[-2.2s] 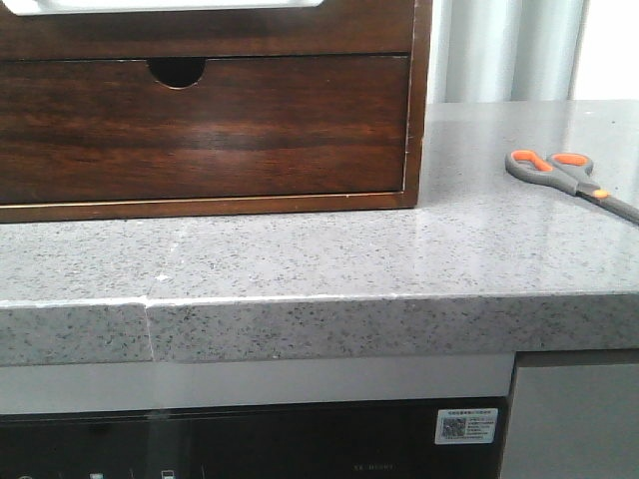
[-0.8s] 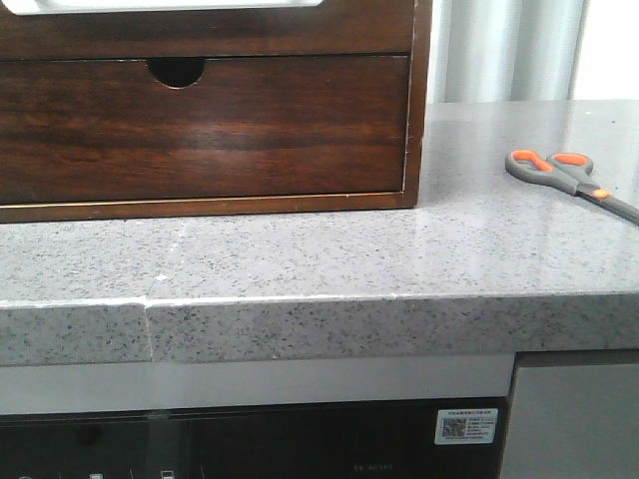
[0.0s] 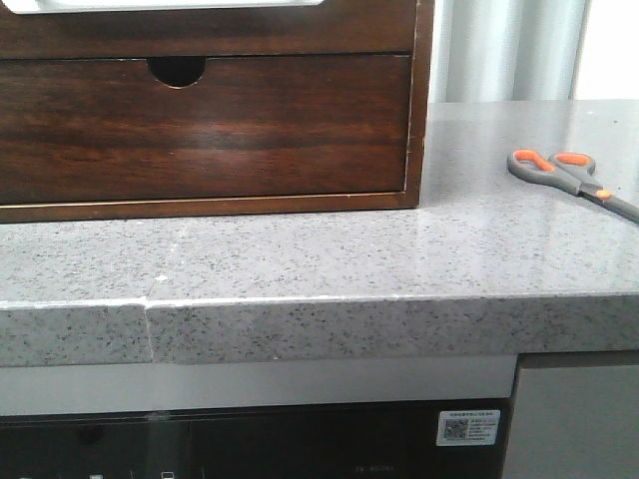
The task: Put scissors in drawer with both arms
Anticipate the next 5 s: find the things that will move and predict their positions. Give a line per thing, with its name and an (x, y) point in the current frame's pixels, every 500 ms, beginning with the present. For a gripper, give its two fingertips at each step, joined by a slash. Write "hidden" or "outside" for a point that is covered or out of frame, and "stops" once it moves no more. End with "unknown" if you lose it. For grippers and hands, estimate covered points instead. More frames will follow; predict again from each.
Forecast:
wooden drawer with white handle: (206, 27) (206, 27) (206, 27) (206, 27) (206, 27) (206, 27) (207, 28) (214, 33) (224, 38) stops
left gripper: outside outside outside outside outside outside (94, 12)/(89, 0) (44, 14)/(39, 1) (9, 16)/(5, 3) outside outside

